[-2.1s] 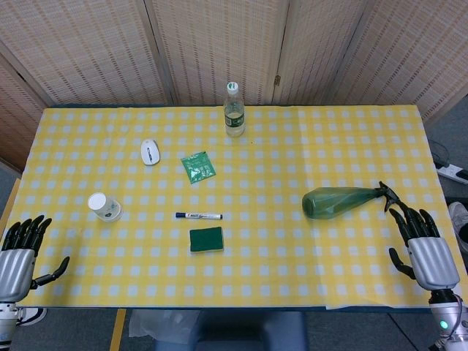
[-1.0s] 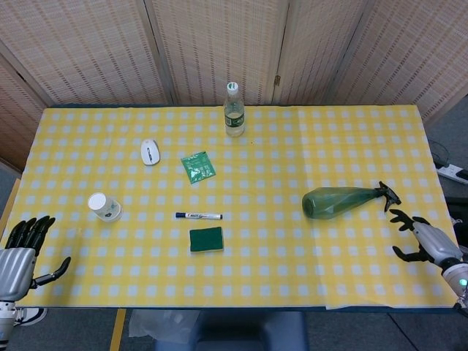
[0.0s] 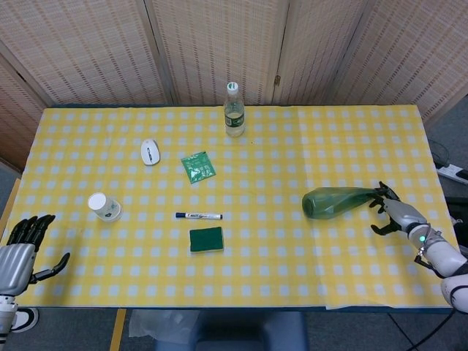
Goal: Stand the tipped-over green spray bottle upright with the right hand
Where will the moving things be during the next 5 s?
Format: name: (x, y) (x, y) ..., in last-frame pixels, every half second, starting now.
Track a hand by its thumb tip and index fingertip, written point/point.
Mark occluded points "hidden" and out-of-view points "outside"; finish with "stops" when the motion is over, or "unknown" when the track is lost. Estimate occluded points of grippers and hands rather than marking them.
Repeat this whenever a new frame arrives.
green spray bottle: (342, 201) (329, 197) (316, 194) (316, 195) (316, 195) (326, 191) (341, 187) (357, 185) stops
left robot hand: (69, 254)/(54, 216) (66, 253)/(52, 216) (62, 253)/(48, 216) (62, 254)/(47, 216) (61, 255)/(46, 217) (64, 257)/(49, 219) (68, 258)/(53, 220) (69, 257)/(55, 219) (65, 257)/(52, 219) (45, 254)/(31, 215) (31, 251)/(15, 214)
right robot hand: (371, 226)/(367, 195) (350, 205)/(345, 174) (329, 194)/(324, 163) (311, 201)/(305, 168) (283, 220)/(272, 186) (296, 233)/(283, 199) (327, 229)/(316, 195) (354, 217)/(346, 184) (357, 202)/(354, 166) (352, 189)/(357, 155) (343, 183)/(351, 152)

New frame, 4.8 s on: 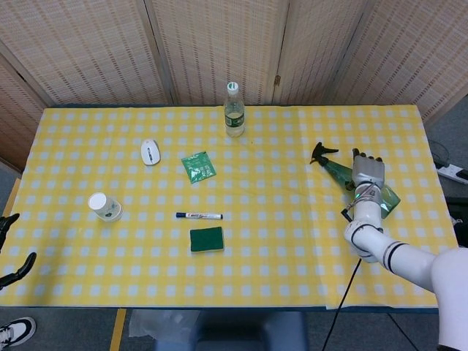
green spray bottle: (361, 185) (361, 185) (357, 184) (332, 170) (318, 152) (322, 165) (324, 178) (328, 185) (333, 190) stops
left robot hand: (34, 253)/(19, 214) (25, 248)/(8, 213) (21, 246)/(4, 211) (21, 245)/(2, 211) (24, 246)/(5, 210) (23, 243)/(2, 209) (21, 241)/(0, 208) (25, 243)/(2, 208) (33, 246)/(13, 209) (35, 250)/(13, 210) (39, 251)/(16, 210)
right robot hand: (347, 183)/(355, 150) (339, 184)/(345, 155) (331, 181)/(337, 157) (310, 166)/(313, 146) (307, 154)/(311, 131) (319, 167)/(326, 144) (323, 179)/(329, 158) (328, 188)/(333, 166) (332, 198)/(337, 169) (339, 206)/(349, 170) (352, 219)/(364, 178)

